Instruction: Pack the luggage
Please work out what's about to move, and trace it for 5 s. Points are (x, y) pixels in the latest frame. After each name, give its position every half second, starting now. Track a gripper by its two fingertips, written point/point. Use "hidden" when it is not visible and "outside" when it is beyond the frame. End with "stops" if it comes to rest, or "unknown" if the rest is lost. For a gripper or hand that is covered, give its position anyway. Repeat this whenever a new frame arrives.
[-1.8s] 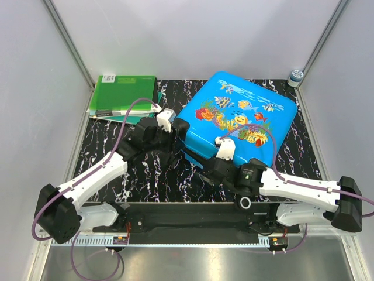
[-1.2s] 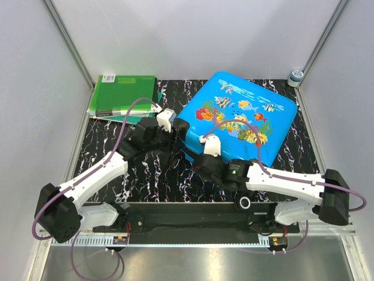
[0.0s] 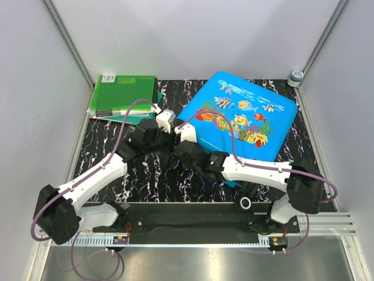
blue fish-print suitcase: (236, 129) (236, 129) (236, 129) (236, 129) (236, 129) (234, 128) (233, 126) (231, 126) (223, 123) (213, 117) (216, 116)
left gripper: (182, 138)/(179, 151) (182, 138)/(179, 151) (182, 138)/(179, 151) (182, 138)/(179, 151) (182, 138)/(179, 151) (180, 136)/(177, 149) (177, 131)/(175, 144) (175, 132)/(174, 145) (171, 134)/(171, 147) (168, 137)/(171, 150) (177, 142)/(178, 154)
right gripper: (178, 149)/(175, 162) (179, 150)/(176, 163) (187, 152)/(190, 168) (239, 140)/(232, 167) (242, 146)/(235, 171) (246, 152)/(237, 174) (241, 158)/(234, 178) (236, 159)/(232, 178) (238, 152)/(235, 172) (243, 137)/(241, 160) (251, 131)/(250, 155)

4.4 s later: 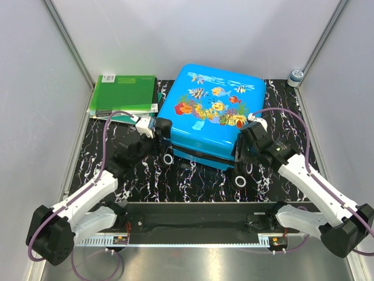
blue fish-print suitcase: (213, 118) (215, 116) (219, 115) (224, 116) (226, 116) stops
left gripper: (167, 136)/(168, 149) (174, 140)/(176, 153) (184, 145)/(182, 158) (192, 148)/(191, 161) (196, 146)/(196, 161) (199, 145)/(201, 162) (197, 144)/(199, 159) (197, 143)/(198, 158) (196, 143)/(197, 157) stops
right gripper: (239, 140)/(237, 163) (249, 132)/(247, 156) (256, 128)/(255, 153) (255, 130)/(251, 153) (238, 139)/(231, 158) (221, 148)/(211, 164) (205, 154)/(202, 164) (199, 156)/(197, 164) (198, 156)/(195, 164) (193, 160)/(191, 168) (188, 165)/(186, 172)

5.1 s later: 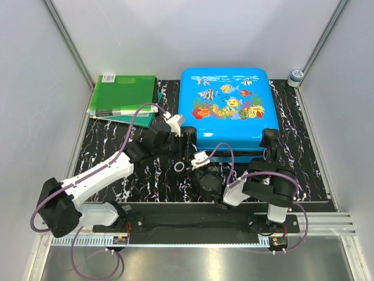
blue fish-print suitcase: (228, 116) (228, 116) (228, 116) (234, 115) (233, 115) (233, 115) (233, 115) (233, 115) (235, 115) (240, 115) (242, 115)
left gripper: (194, 140)/(195, 155) (193, 140)/(196, 155) (195, 142)/(198, 156) (206, 148)/(207, 163) (188, 145)/(183, 160) (172, 143)/(163, 156) (175, 143)/(165, 156) (177, 145)/(167, 157) (180, 149)/(170, 160) (189, 152)/(178, 162) (198, 152)/(188, 161)
right gripper: (187, 166)/(185, 173) (184, 171)/(185, 180) (203, 169)/(207, 189) (214, 159)/(216, 173) (194, 155)/(196, 169) (177, 149)/(180, 167) (174, 150)/(174, 166) (176, 150)/(177, 165) (182, 148)/(183, 164) (207, 144)/(204, 163) (212, 146)/(209, 165)

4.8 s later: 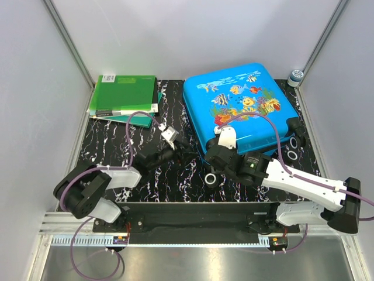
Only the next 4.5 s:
left gripper: (198, 154)/(187, 163) (199, 148)/(189, 159) (202, 149)/(192, 159) (202, 148)/(195, 157) (203, 148)/(199, 153) (204, 150)/(203, 152) (210, 164)/(209, 167) (213, 169)/(209, 175) (215, 175)/(209, 184) (217, 180)/(209, 191)
right gripper: (211, 145)/(208, 164) (213, 146)/(211, 166) (215, 147)/(212, 167) (216, 147)/(214, 167) (217, 148)/(214, 167) (217, 148)/(214, 167) (216, 148)/(213, 167) (217, 149)/(214, 167) stops

